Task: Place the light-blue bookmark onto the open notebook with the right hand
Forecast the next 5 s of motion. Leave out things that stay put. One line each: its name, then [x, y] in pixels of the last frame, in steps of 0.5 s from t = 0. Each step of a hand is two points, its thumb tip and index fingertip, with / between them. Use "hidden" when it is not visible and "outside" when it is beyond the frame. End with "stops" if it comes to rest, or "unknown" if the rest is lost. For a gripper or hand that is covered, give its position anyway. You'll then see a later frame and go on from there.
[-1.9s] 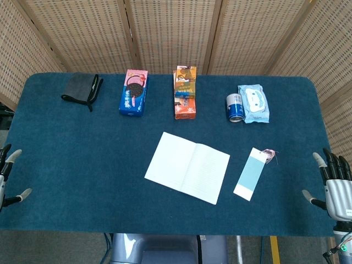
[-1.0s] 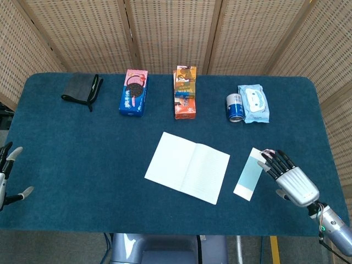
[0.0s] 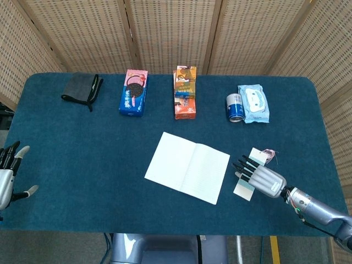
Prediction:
light-blue bookmark with tassel: [250, 174] [250, 174] [251, 175] [253, 175] [252, 173] [247, 162] [229, 138] [203, 141] [192, 150] [182, 162] [178, 162]
right robot hand: [243, 179]/[235, 173] [242, 179]/[235, 174] [242, 179]/[235, 175] [243, 179]/[240, 177] [242, 177]/[239, 176] [238, 165]/[234, 162] [221, 143]/[215, 139] [200, 147]/[185, 140] [200, 155]/[168, 148] [192, 168]/[157, 162] [188, 170]/[155, 164]

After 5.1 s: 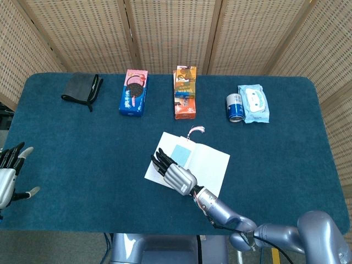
right robot hand: [188, 170]/[154, 164] [177, 175]/[155, 165] [190, 169]/[174, 157] [186, 174]/[170, 161] [183, 181]/[168, 168] [187, 183]/[171, 170] [185, 182]/[170, 169] [185, 179]/[171, 167] [184, 179]/[170, 167] [183, 178]/[168, 167] [181, 179]/[167, 169]

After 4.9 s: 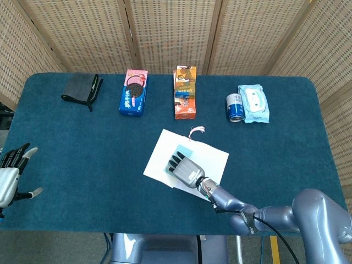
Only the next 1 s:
right robot hand: [181, 179]/[167, 169] [180, 177]/[165, 167] [180, 173]/[163, 158]

